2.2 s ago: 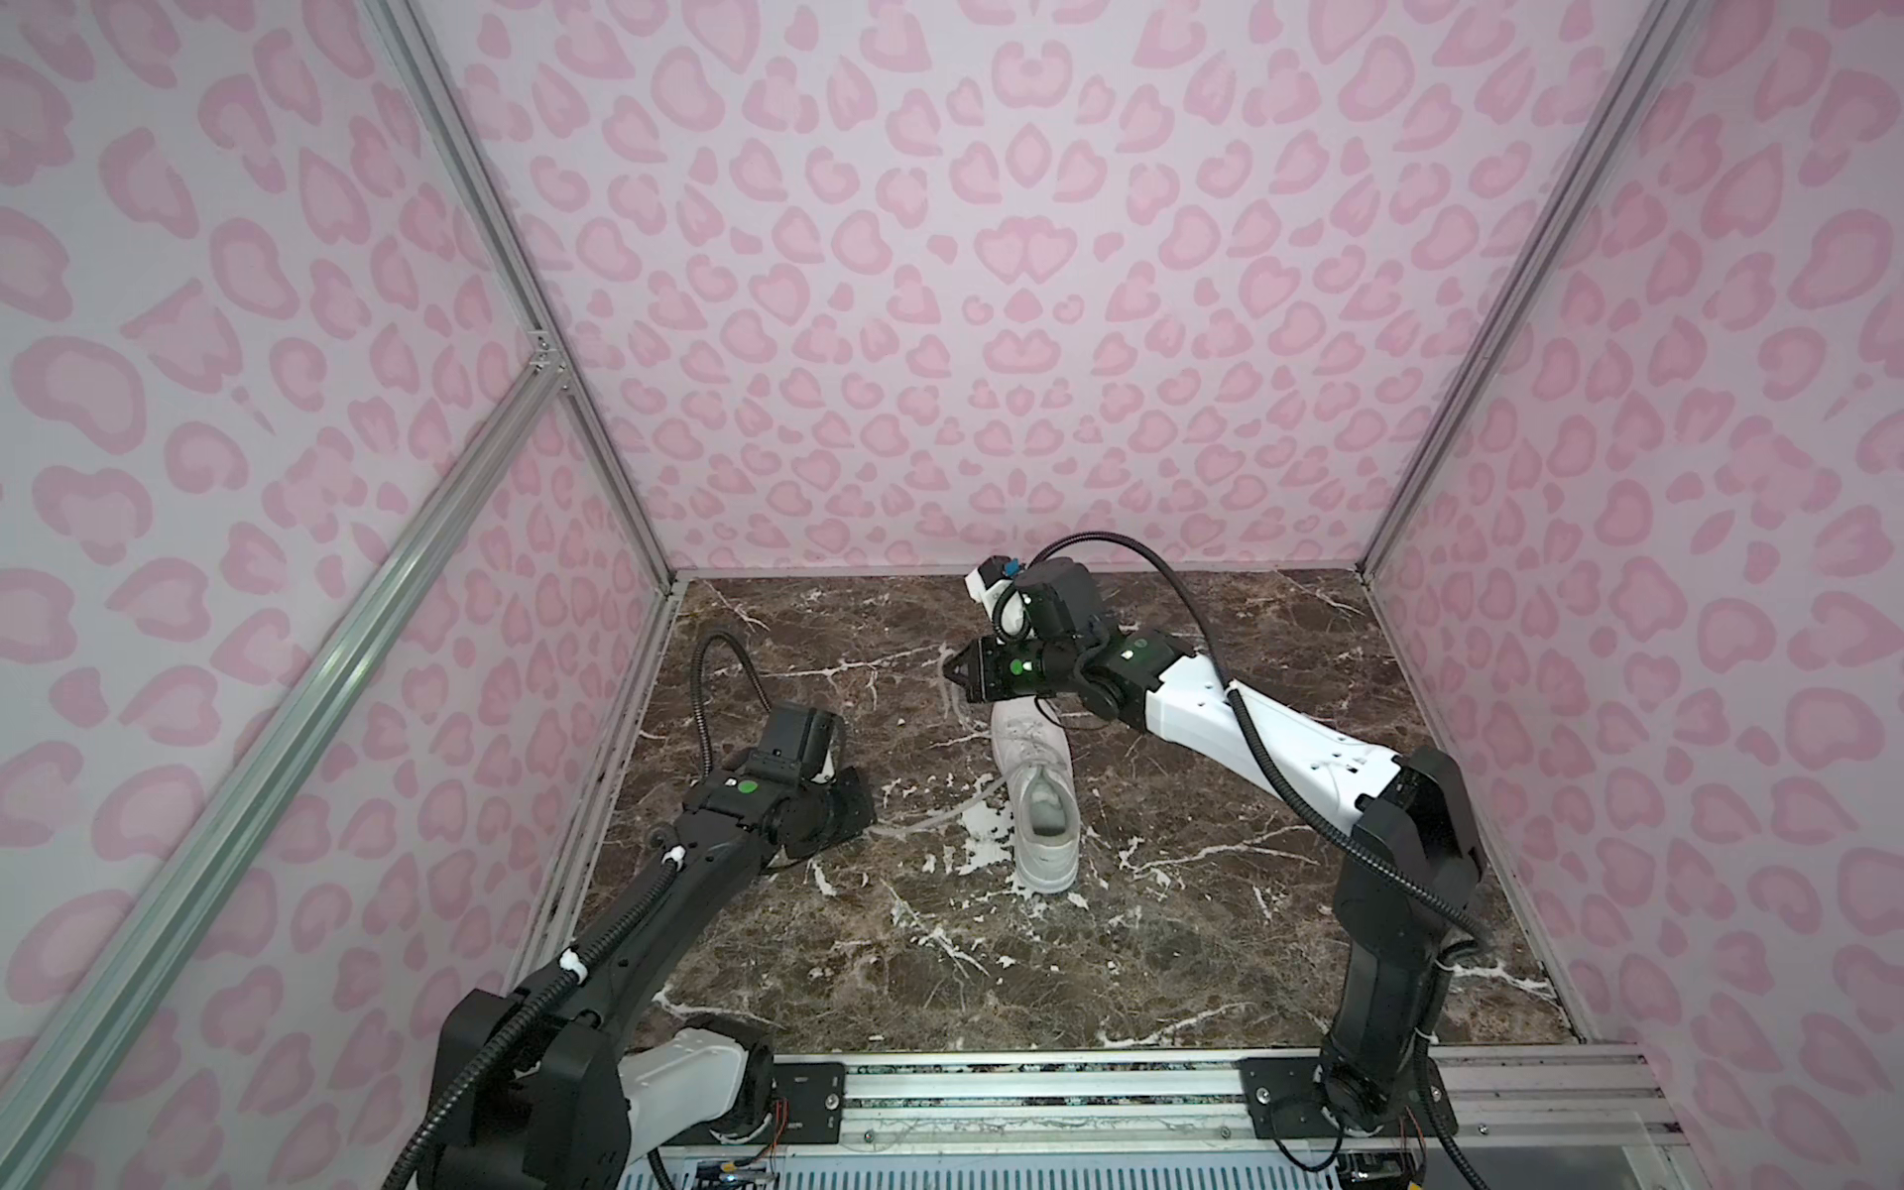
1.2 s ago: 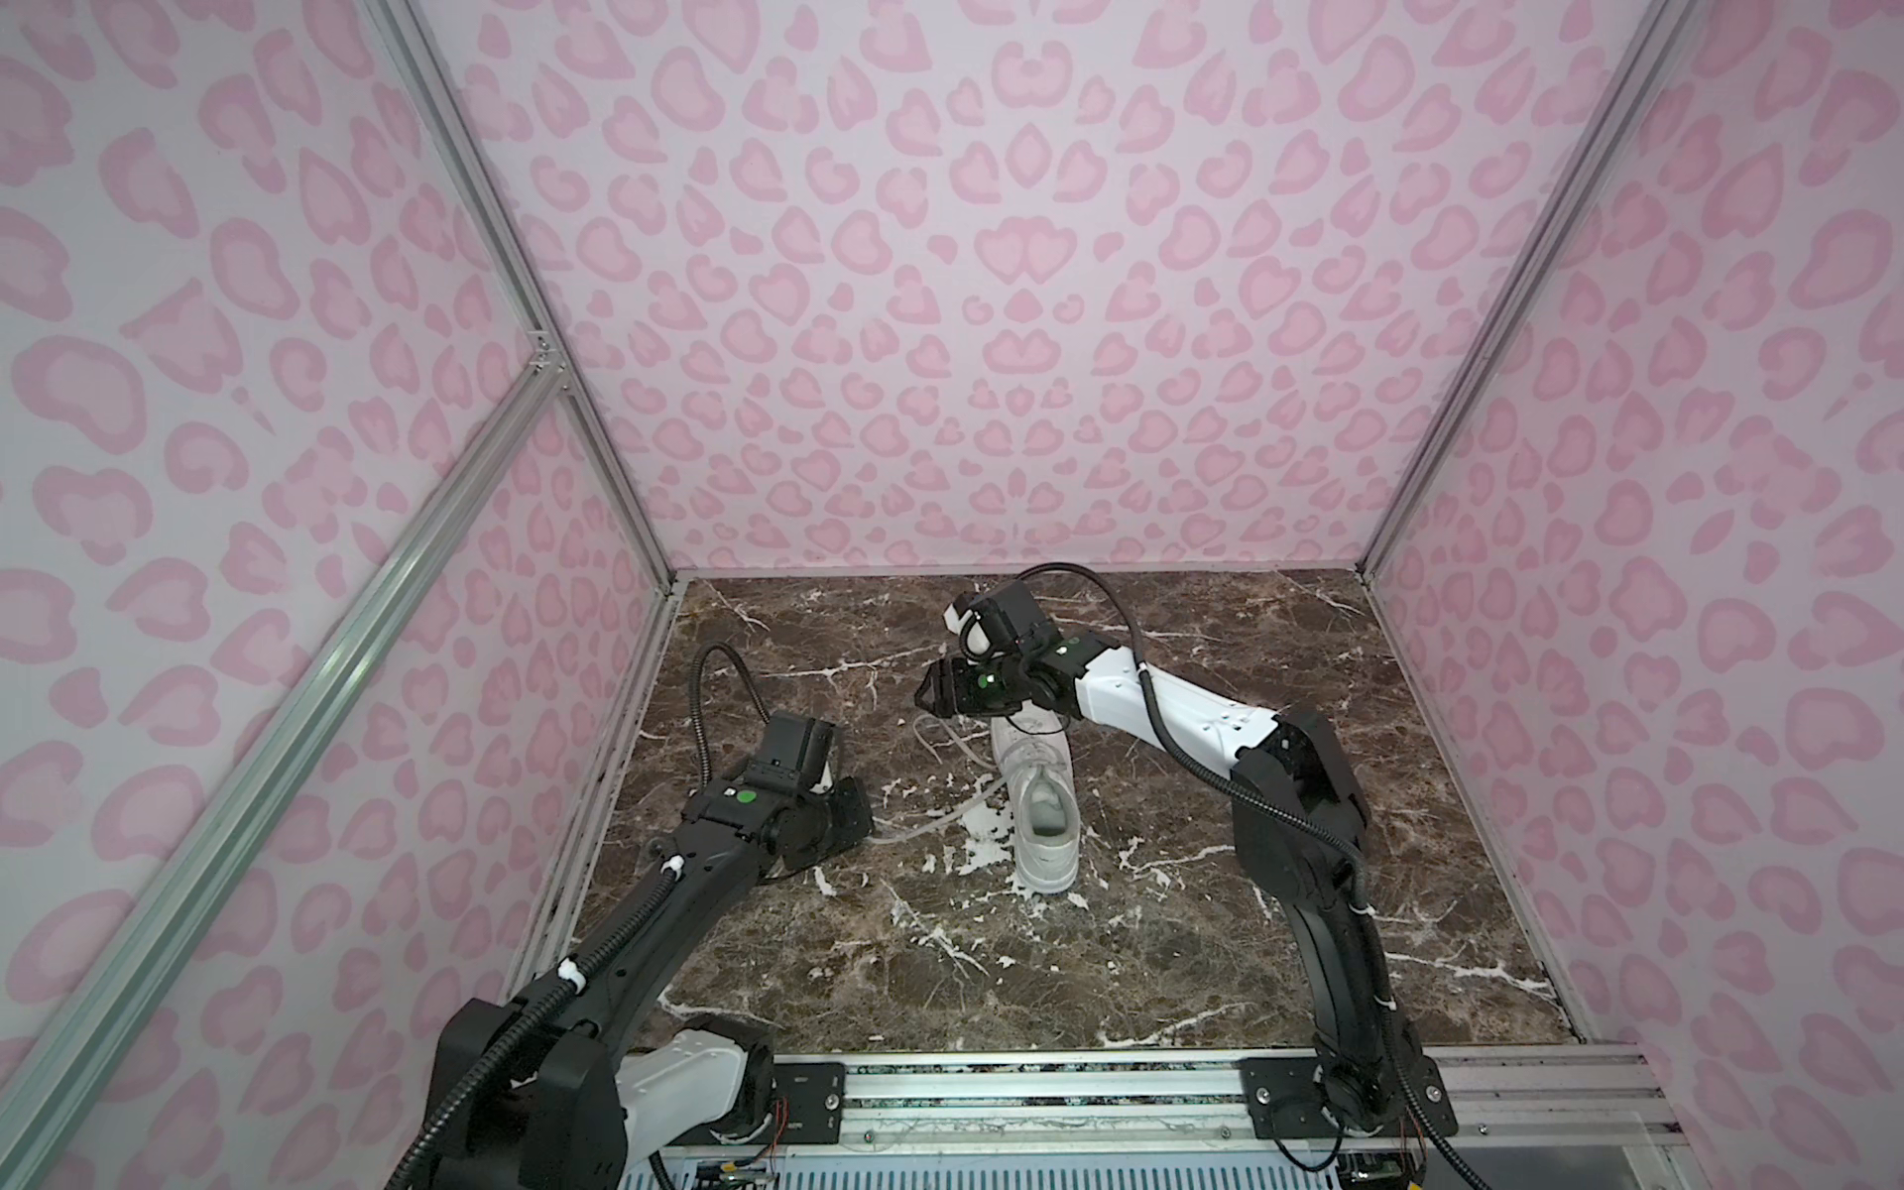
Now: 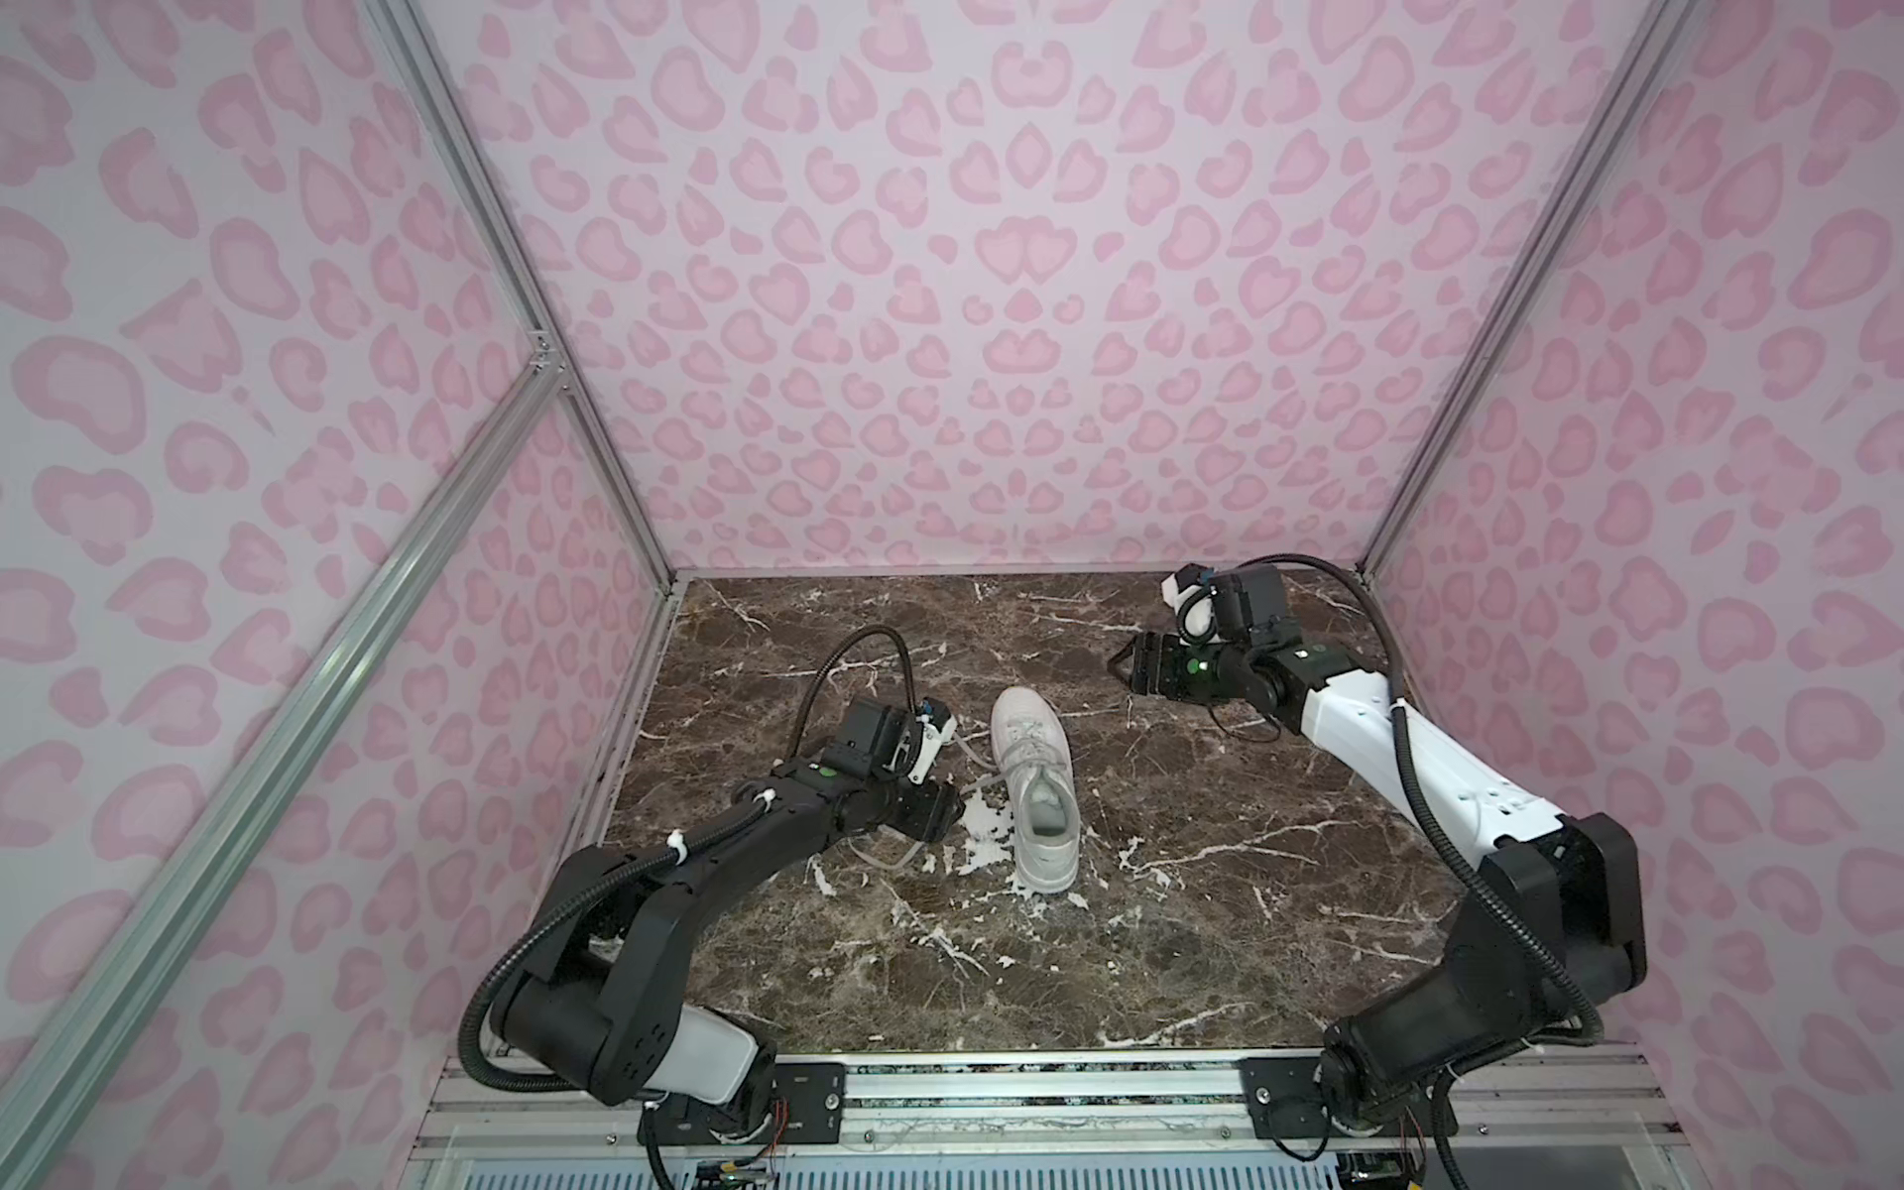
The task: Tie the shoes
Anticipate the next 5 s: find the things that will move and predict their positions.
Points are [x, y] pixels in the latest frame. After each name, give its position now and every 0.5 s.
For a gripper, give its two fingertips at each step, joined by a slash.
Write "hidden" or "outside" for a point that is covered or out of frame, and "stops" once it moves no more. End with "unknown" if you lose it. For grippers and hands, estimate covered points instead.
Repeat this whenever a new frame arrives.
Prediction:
robot's left gripper: [926, 788]/[963, 806] [961, 774]/[993, 792] [970, 784]/[988, 795] [985, 784]/[991, 788] [981, 792]/[981, 792] [990, 764]/[992, 765] [982, 788]/[999, 799] [989, 785]/[1005, 796] [992, 788]/[993, 789] [994, 792]/[994, 792] [1005, 751]/[1005, 751]
robot's right gripper: [1111, 666]/[1153, 674] [1157, 668]/[1199, 679] [1181, 682]/[1222, 695] [1184, 684]/[1224, 696] [1186, 684]/[1226, 696] [1187, 691]/[1227, 704] [1196, 690]/[1235, 704] stops

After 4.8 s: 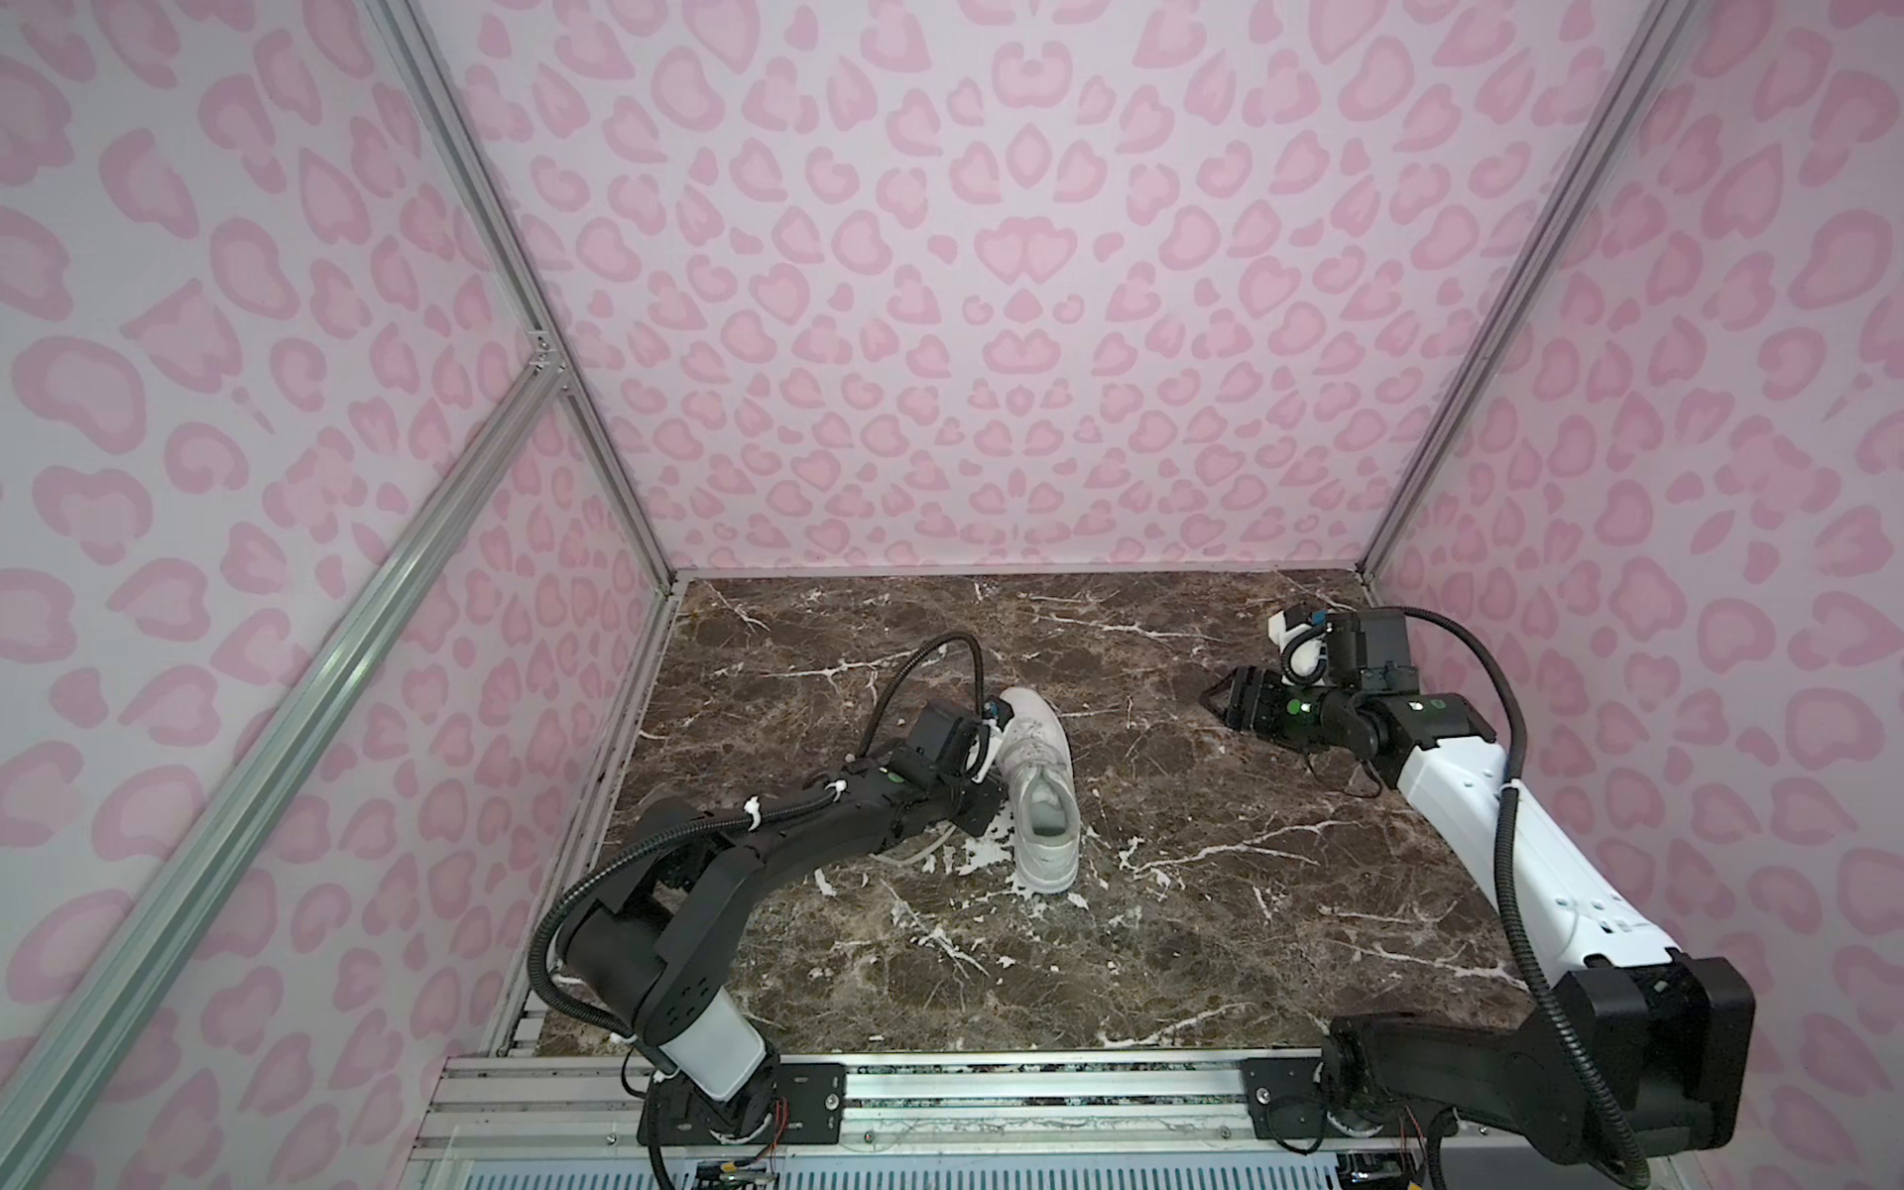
robot's left gripper: [996, 784]/[996, 784] [1025, 712]/[1025, 712] [1056, 695]/[1056, 695] [1071, 697]/[1071, 697] [1079, 716]/[1079, 716] [1069, 696]/[1093, 705] [991, 726]/[1011, 732] [965, 739]/[985, 745] [978, 755]/[998, 759] stops
robot's right gripper: [1204, 698]/[1244, 713] [1197, 697]/[1235, 713] [1185, 700]/[1221, 716] [1179, 704]/[1214, 721] [1177, 706]/[1212, 722] [1176, 706]/[1211, 722] [1163, 706]/[1197, 721] stops

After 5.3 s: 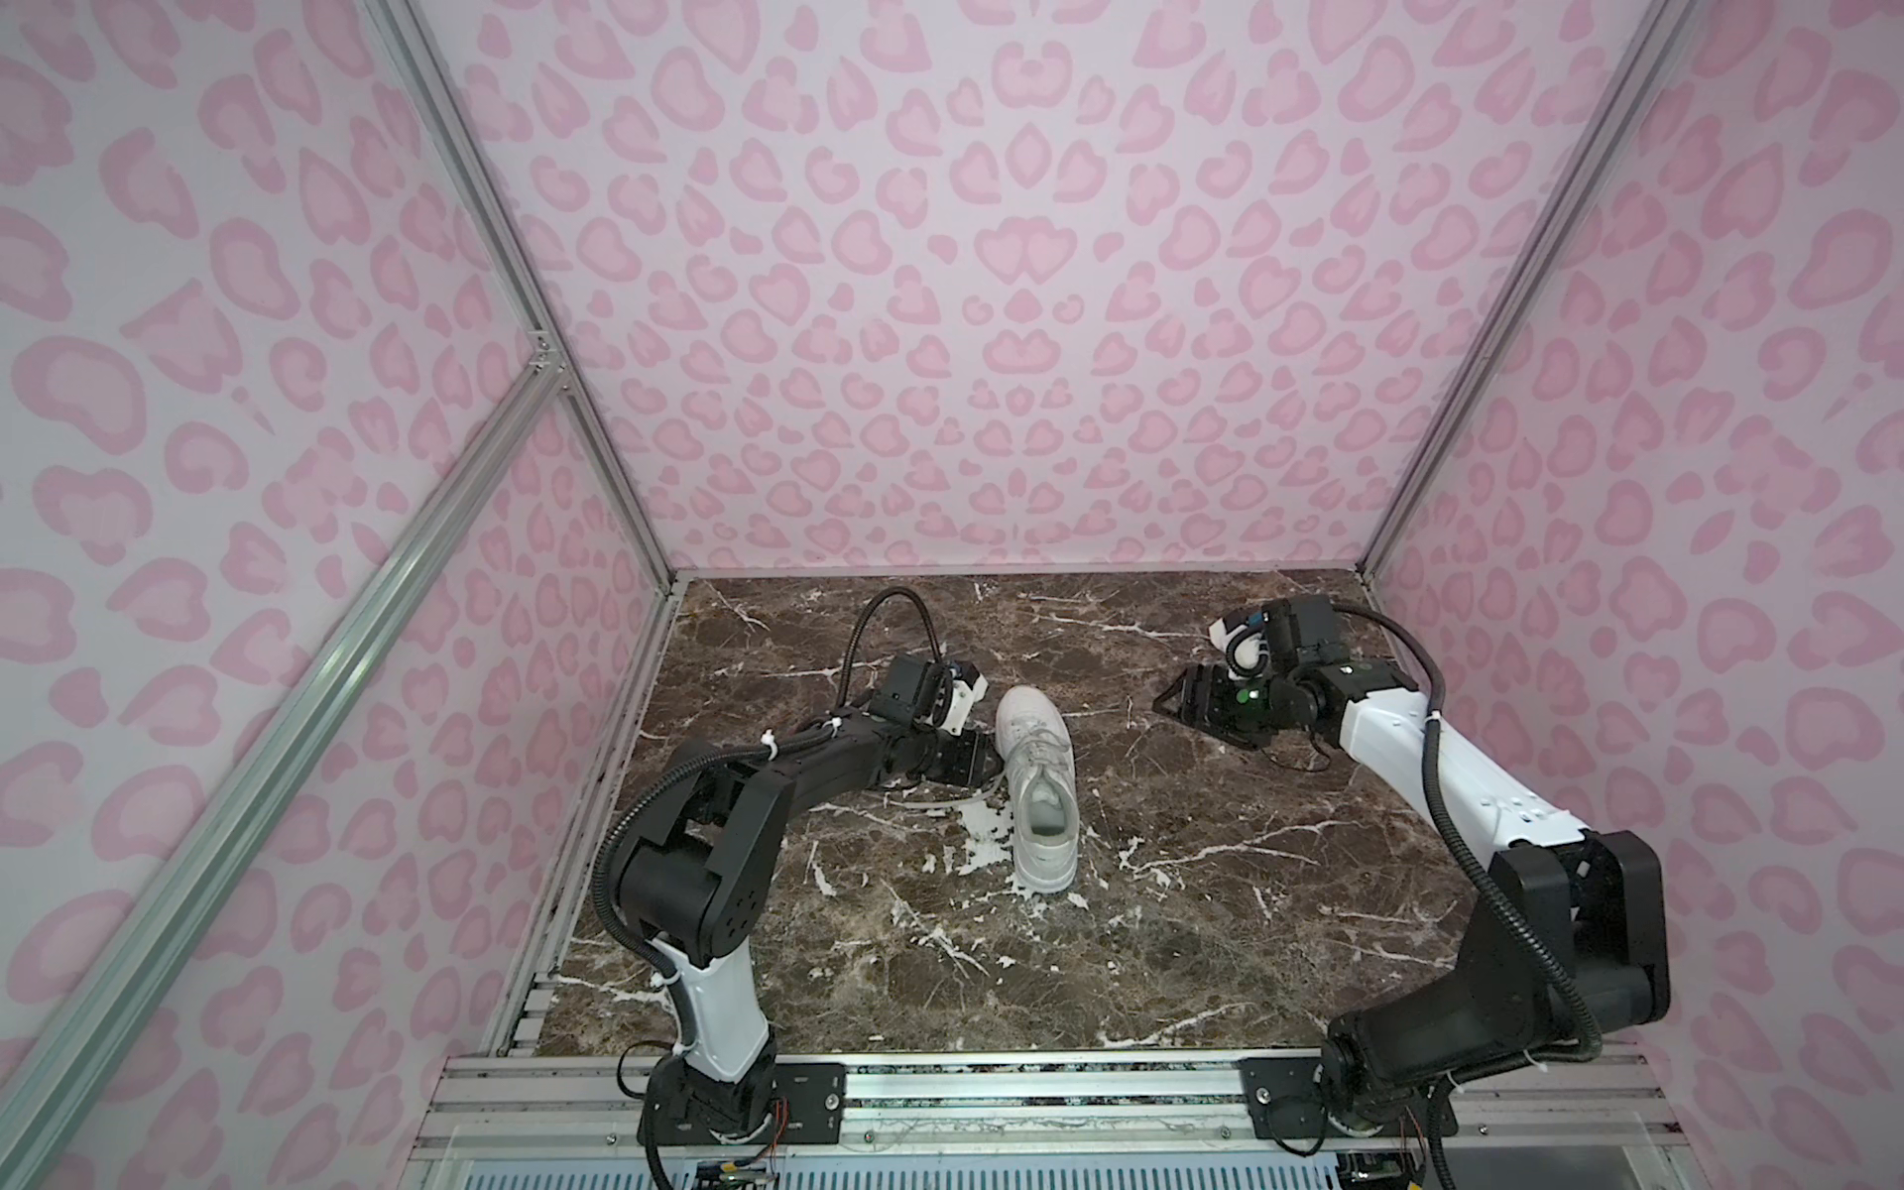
robot's left gripper: [982, 758]/[1004, 763] [993, 758]/[1013, 763] [1010, 753]/[1023, 757] [991, 735]/[1008, 739] [979, 728]/[1003, 730] [976, 733]/[997, 734] [987, 730]/[987, 730] [986, 712]/[986, 712] [981, 722]/[1004, 724] [994, 725]/[999, 726] [993, 693]/[993, 693]
robot's right gripper: [1155, 706]/[1191, 722] [1154, 707]/[1190, 723] [1145, 707]/[1180, 721] [1106, 718]/[1143, 732] [1108, 706]/[1145, 721] [1126, 710]/[1163, 725] [1128, 709]/[1164, 722] [1135, 710]/[1171, 713] [1149, 706]/[1185, 710] [1163, 710]/[1200, 716] [1139, 716]/[1173, 716]

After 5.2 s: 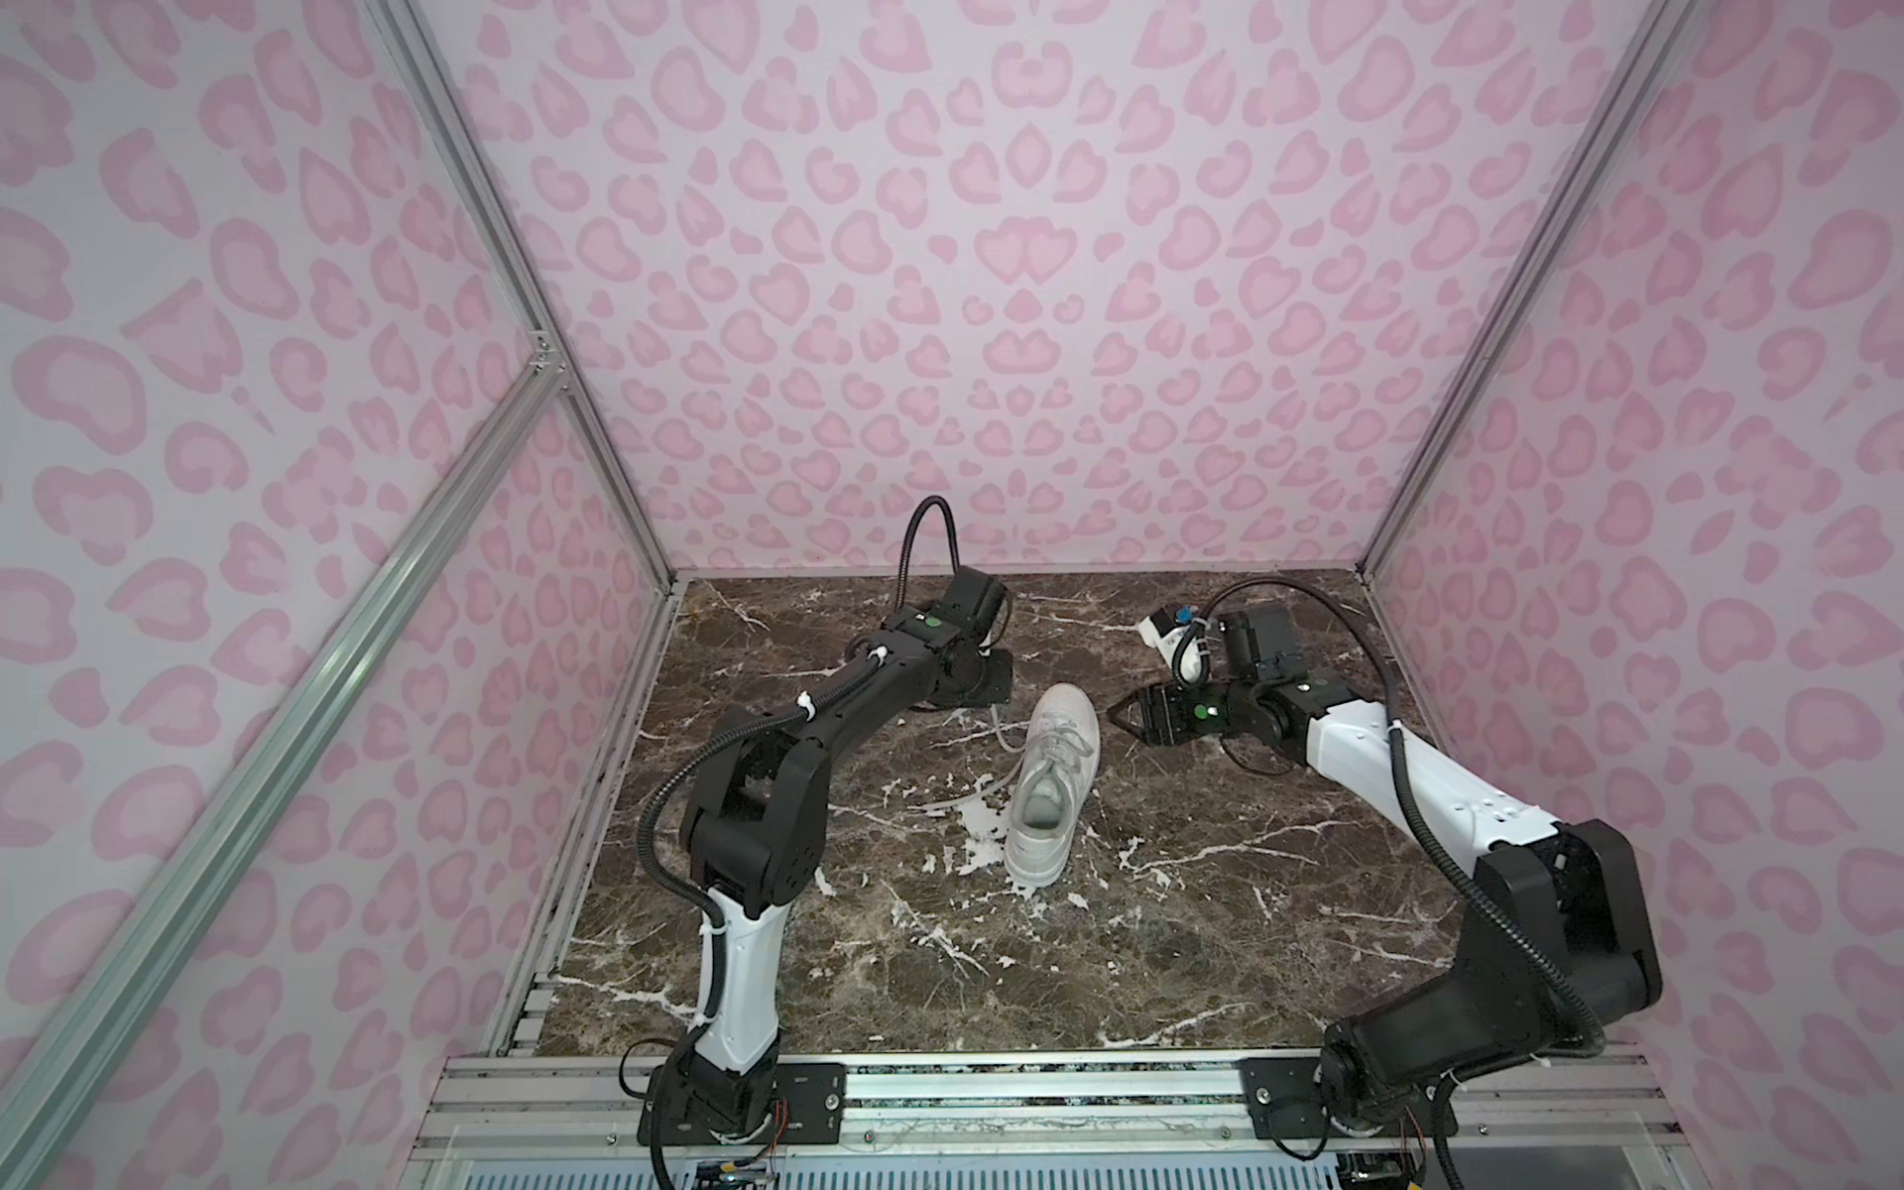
robot's left gripper: [993, 687]/[993, 687] [996, 663]/[996, 663] [996, 647]/[996, 647] [994, 643]/[994, 643] [976, 661]/[989, 658] [969, 701]/[998, 710] [1005, 706]/[1025, 735] [1006, 695]/[1019, 717] [1017, 695]/[1026, 706] stops
robot's right gripper: [1109, 715]/[1140, 706] [1044, 710]/[1066, 692] [1016, 711]/[1029, 699] [997, 709]/[1005, 702] [1006, 705]/[1006, 705] [1017, 717]/[1017, 717] stops

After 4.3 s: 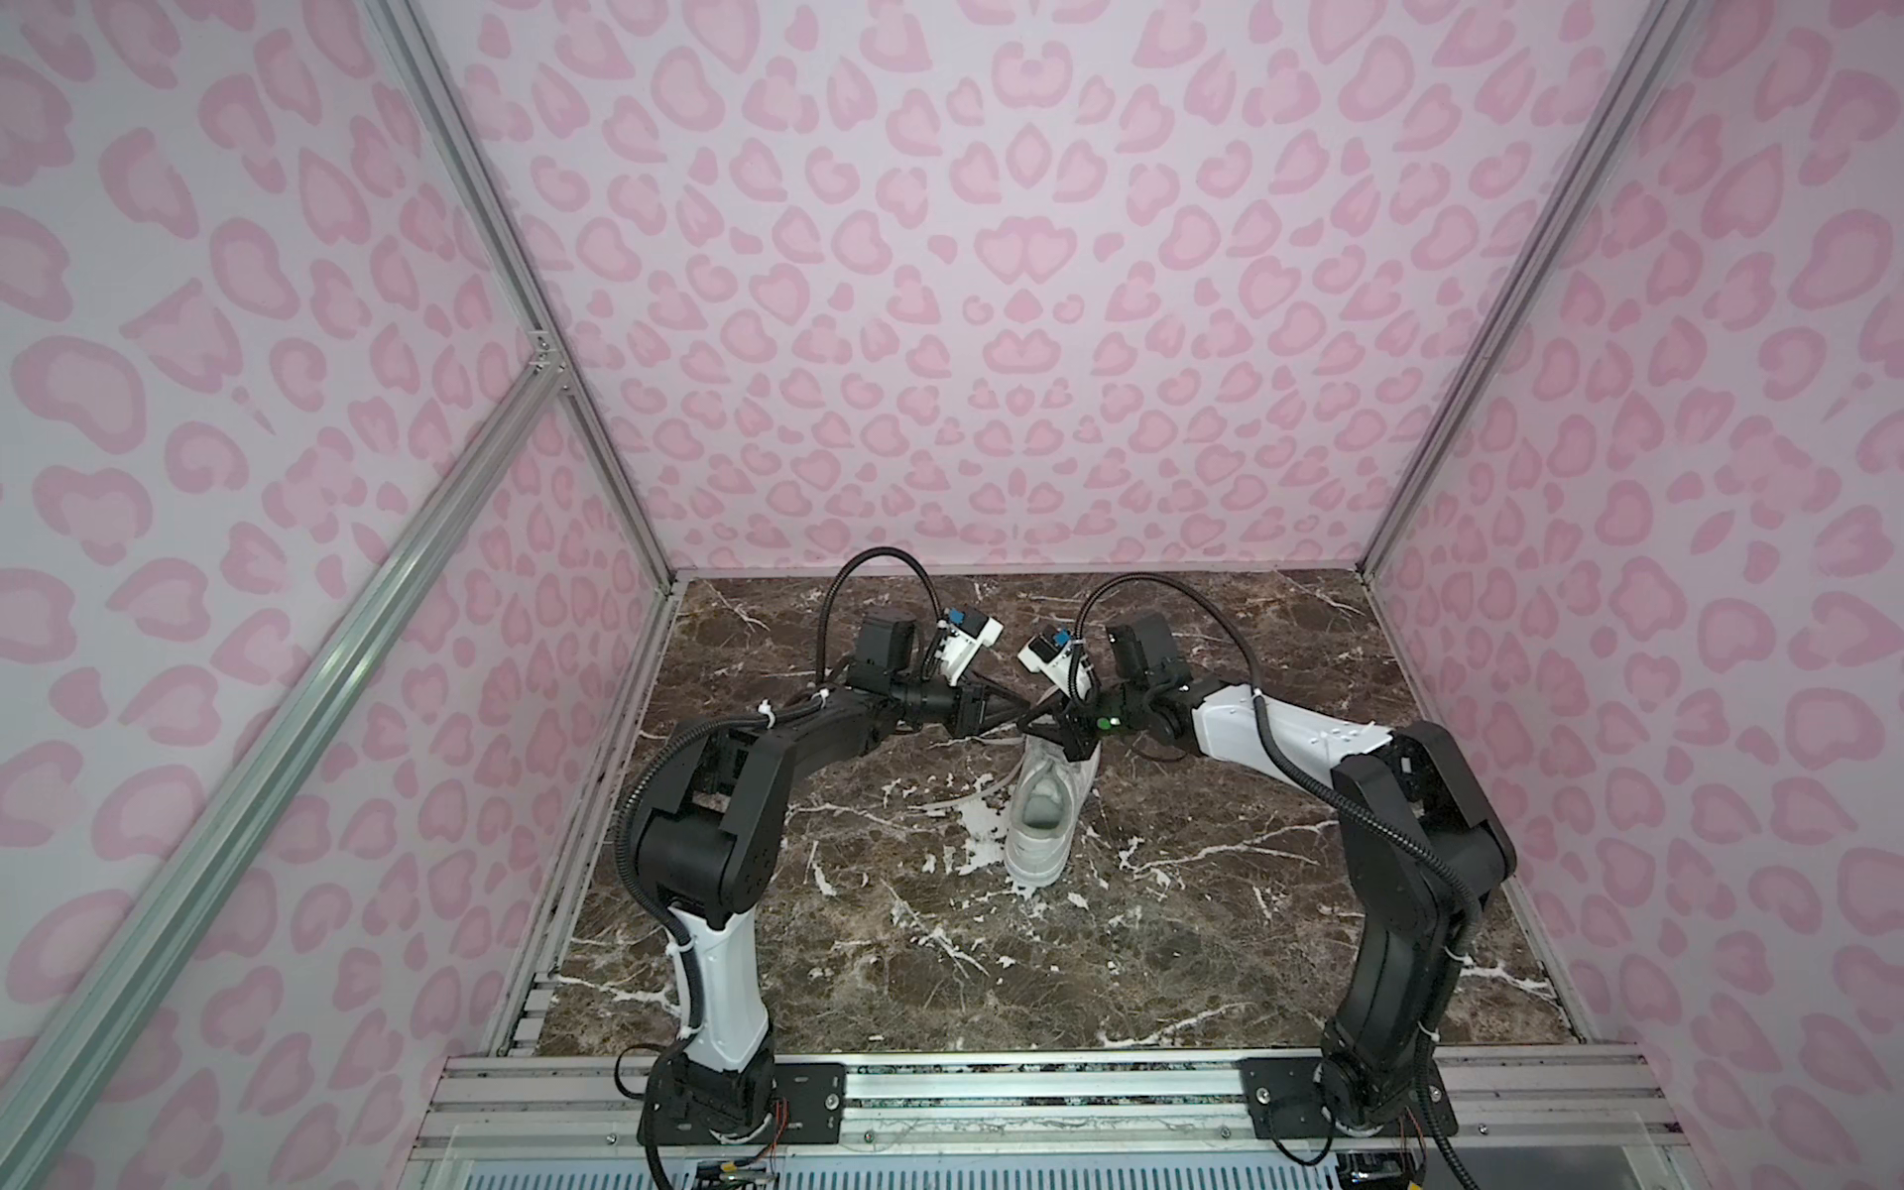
robot's right gripper: [1018, 726]/[1018, 726] [1020, 724]/[1020, 724] [1021, 723]/[1021, 723] [1020, 721]/[1020, 721] [1021, 723]/[1021, 723] [1023, 722]/[1023, 722] [1022, 720]/[1022, 720] [1022, 719]/[1022, 719] [1021, 725]/[1029, 712] [1067, 728]/[1078, 714] [1111, 776]/[1116, 774]

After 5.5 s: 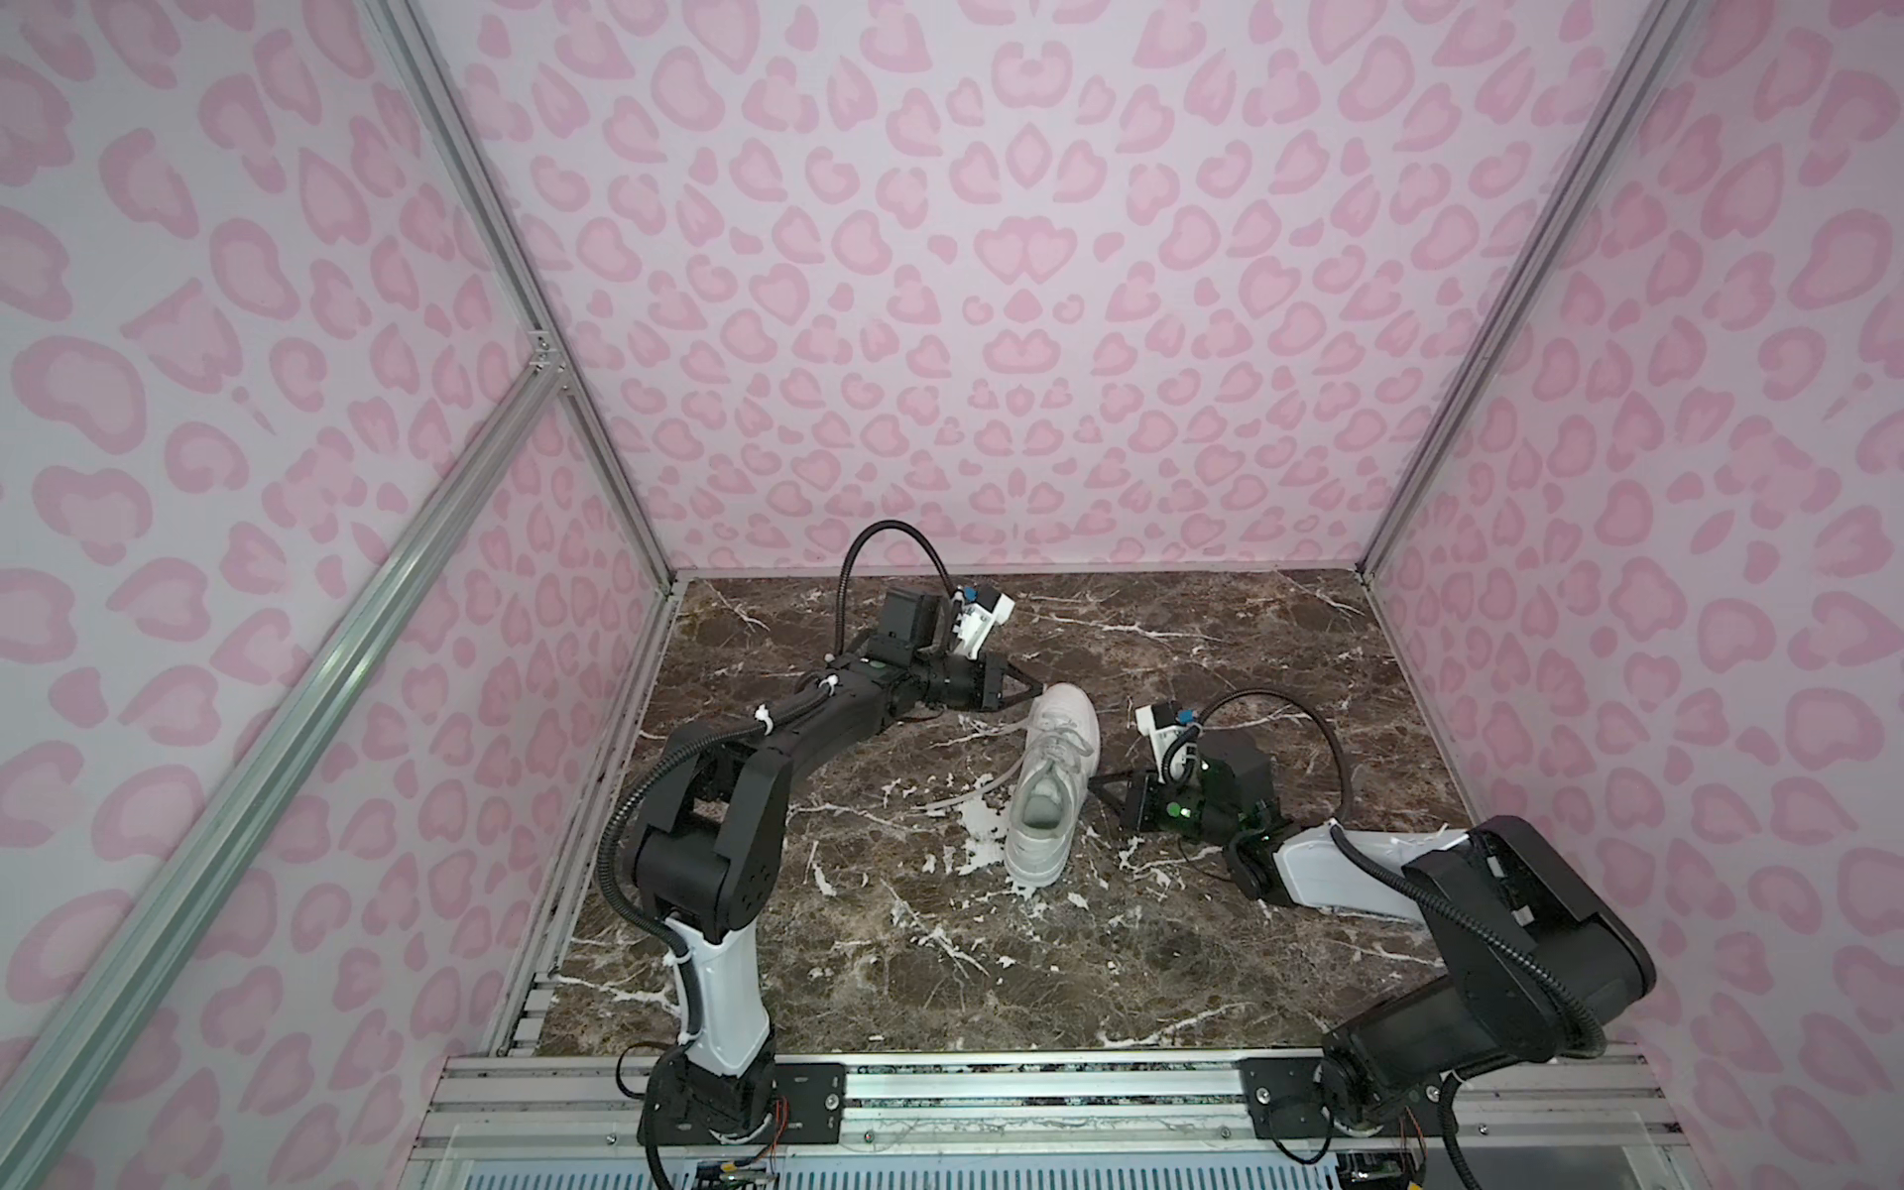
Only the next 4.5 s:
robot's left gripper: [1041, 688]/[1041, 688] [1041, 690]/[1041, 690] [1046, 697]/[1046, 697] [1048, 712]/[1048, 712] [1050, 720]/[1050, 720] stops
robot's right gripper: [1091, 783]/[1092, 783] [1073, 773]/[1074, 773] [1070, 758]/[1072, 758] [1064, 751]/[1067, 752] [1058, 744]/[1061, 746] stops

